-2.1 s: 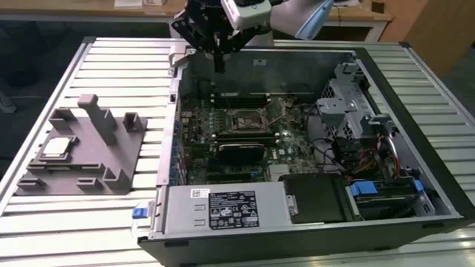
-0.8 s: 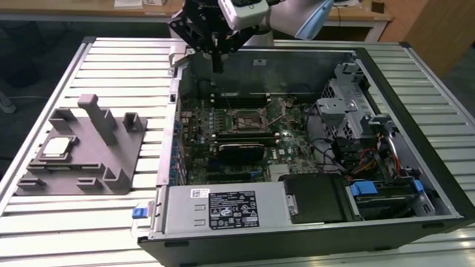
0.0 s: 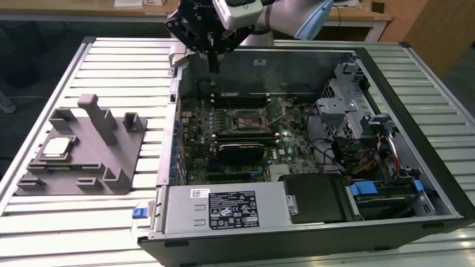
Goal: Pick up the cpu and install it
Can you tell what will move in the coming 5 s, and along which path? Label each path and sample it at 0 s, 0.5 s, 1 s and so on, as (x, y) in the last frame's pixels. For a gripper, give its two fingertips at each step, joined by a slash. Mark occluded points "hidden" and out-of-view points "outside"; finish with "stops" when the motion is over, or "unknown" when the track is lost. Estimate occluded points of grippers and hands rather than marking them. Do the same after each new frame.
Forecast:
gripper: (215, 81)/(215, 81) (212, 81)/(212, 81) (209, 81)/(209, 81) (206, 82)/(205, 82) (203, 82)/(202, 82) (200, 82)/(199, 82) (196, 82)/(196, 82) (193, 82)/(192, 82) (189, 82)/(188, 82) (185, 82)/(184, 82) (181, 82)/(180, 82)

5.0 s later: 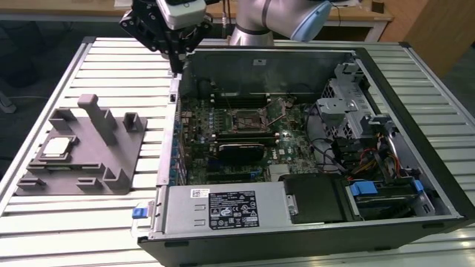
gripper: (181, 82)/(180, 82) (177, 83)/(176, 83) (173, 83)/(172, 83) (168, 83)/(168, 83) (164, 83)/(164, 83) (159, 83)/(159, 83) (154, 84)/(153, 84) (148, 85)/(148, 85) (143, 86)/(142, 86) (136, 87)/(136, 87) (131, 88)/(130, 88)

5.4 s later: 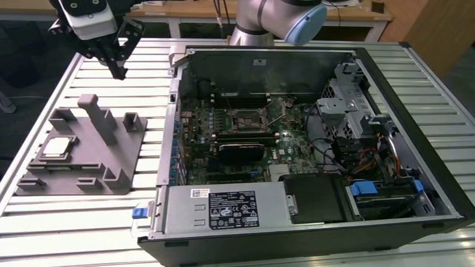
gripper: (127, 90)/(126, 90) (121, 92)/(121, 92) (115, 93)/(115, 93) (110, 95)/(110, 95) (105, 97)/(105, 97) (99, 99)/(99, 99) (94, 100)/(94, 100) (90, 101)/(89, 101) (87, 103)/(86, 103) (84, 104)/(84, 104) (82, 106)/(82, 106)

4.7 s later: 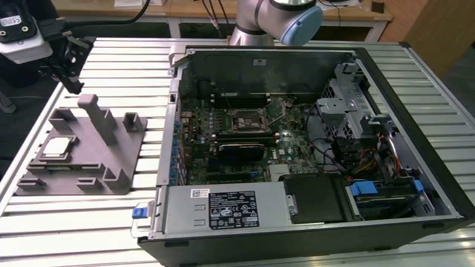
gripper: (83, 105)/(83, 105) (81, 106)/(80, 106) (77, 108)/(77, 108) (74, 109)/(74, 109) (71, 111)/(71, 111) (68, 113)/(68, 113) (66, 115)/(65, 115) (63, 116)/(63, 116) (61, 118)/(61, 118) (59, 119)/(59, 119) (57, 121)/(57, 121)

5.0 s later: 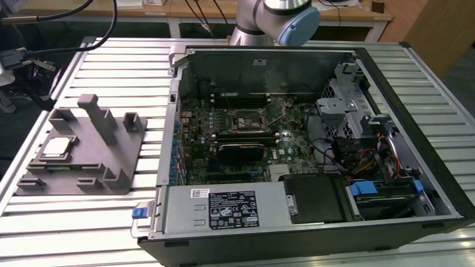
gripper: (57, 121)/(57, 121) (56, 122)/(55, 122) (54, 124)/(54, 124) (52, 125)/(52, 125) (52, 125)/(52, 125) (52, 125)/(52, 125) (52, 125)/(51, 125) (50, 125)/(50, 125) (49, 127)/(49, 127) (49, 129)/(49, 129) (50, 131)/(50, 131)

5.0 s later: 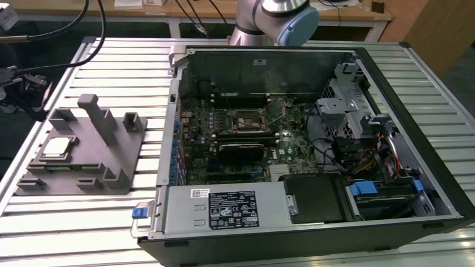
gripper: (50, 131)/(50, 131) (51, 134)/(51, 134) (52, 137)/(52, 137) (54, 140)/(53, 140) (54, 141)/(54, 141) (55, 143)/(54, 143) (55, 145)/(55, 145) (55, 147)/(55, 147) (56, 149)/(56, 149) (57, 152)/(57, 152) (58, 154)/(58, 154)

